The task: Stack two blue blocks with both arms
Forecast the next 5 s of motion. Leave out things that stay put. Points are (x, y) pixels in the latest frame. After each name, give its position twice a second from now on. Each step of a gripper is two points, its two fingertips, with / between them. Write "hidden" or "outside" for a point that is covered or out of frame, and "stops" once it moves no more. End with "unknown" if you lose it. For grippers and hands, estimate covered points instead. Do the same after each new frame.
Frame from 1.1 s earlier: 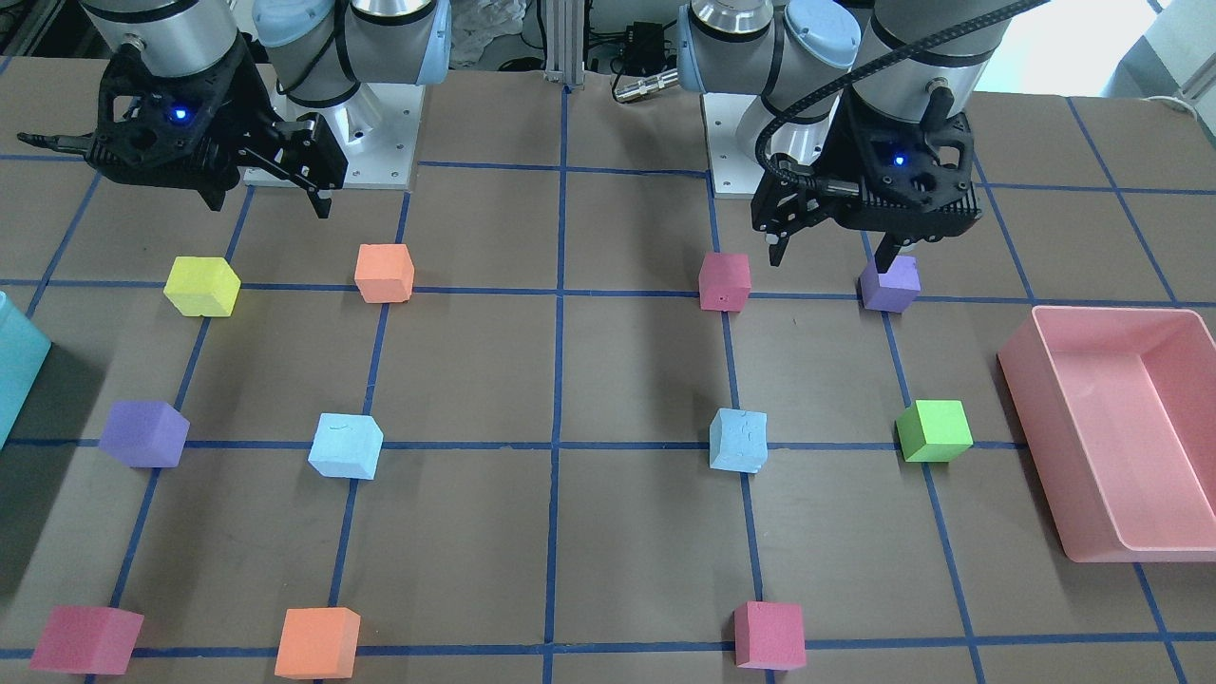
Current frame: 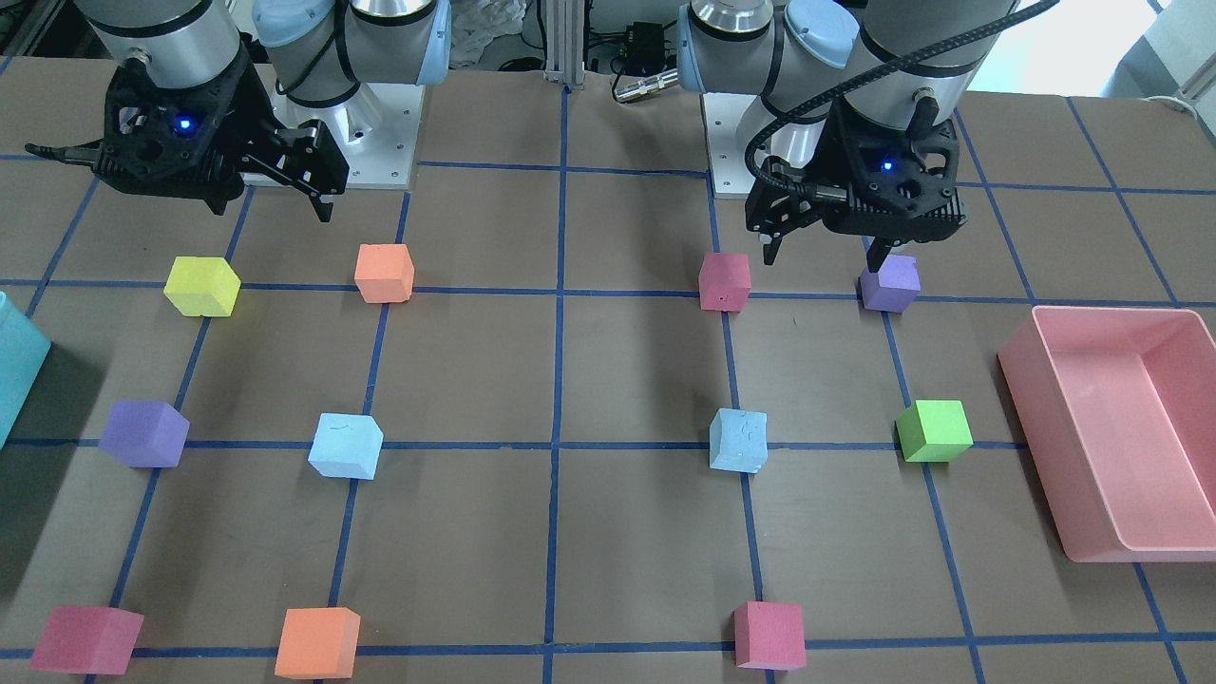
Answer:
light blue block: (346, 447) (346, 447) (346, 447) (346, 447) (346, 447) (362, 447) (379, 447) (452, 447) (528, 447) (545, 442) (549, 439)
robot's left gripper: (864, 274)/(771, 265) (848, 326)/(760, 318) (809, 404)/(731, 397) (782, 439)/(712, 432) (776, 451)/(708, 444) (773, 456)/(706, 449) (762, 458)/(710, 453) (752, 458)/(716, 454) (756, 458)/(719, 454) (760, 461)/(722, 457) (763, 469)/(723, 465)
robot's right gripper: (327, 218)/(229, 210) (332, 296)/(240, 289) (343, 427)/(260, 421) (358, 467)/(282, 460) (368, 462)/(295, 456) (370, 454)/(309, 449) (380, 457)/(336, 452) (491, 437)/(447, 434) (549, 438)/(507, 437) (564, 440)/(523, 439) (572, 442)/(531, 441)

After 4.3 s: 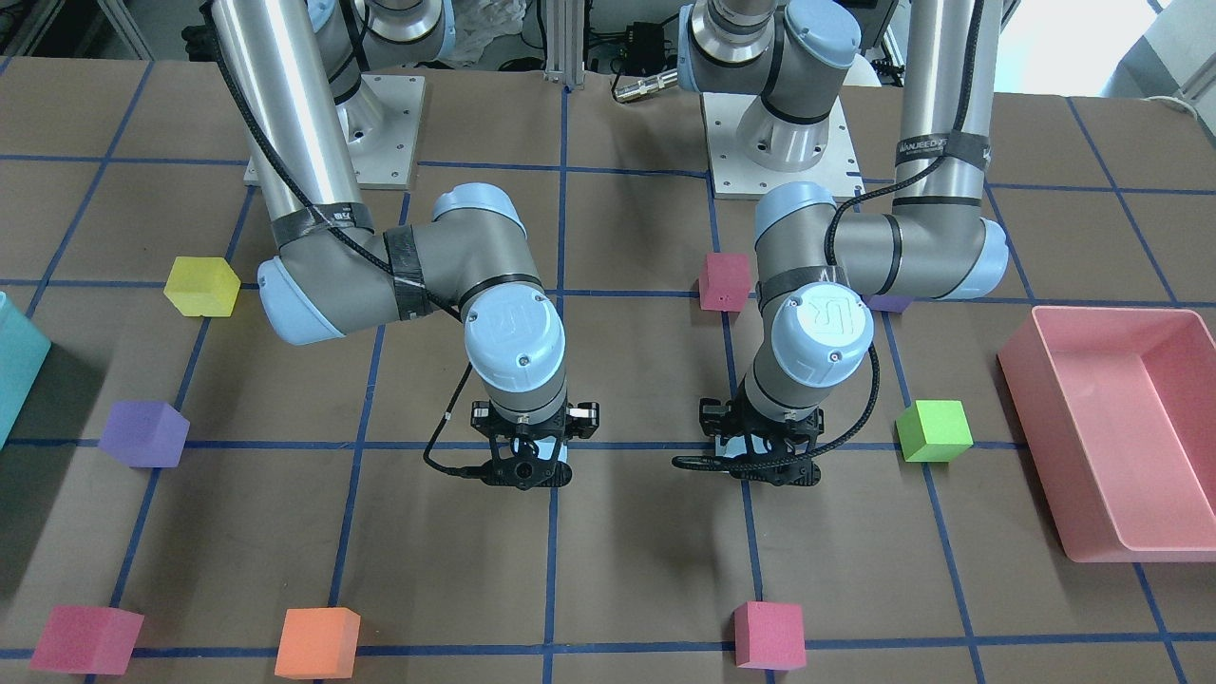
light blue block: (737, 441) (741, 446) (746, 451) (736, 450) (693, 438) (627, 420) (574, 408) (563, 411) (551, 414) stops
robot's left gripper: (758, 459)/(721, 455) (760, 467)/(721, 463) (766, 469)/(725, 464) (764, 467)/(722, 462) (725, 453)/(683, 448) (640, 427)/(599, 426) (587, 413)/(547, 414) (566, 421)/(526, 423) (566, 422)/(527, 425) (568, 427)/(526, 430) (577, 429)/(512, 432)
robot's right gripper: (560, 440)/(518, 439) (567, 441)/(526, 440) (574, 442)/(532, 442) (582, 444)/(513, 443) (496, 434)/(417, 431) (387, 336)/(299, 331) (361, 269)/(269, 263) (357, 249)/(265, 244) (351, 236)/(259, 232) (337, 229)/(243, 226) (335, 219)/(240, 216)

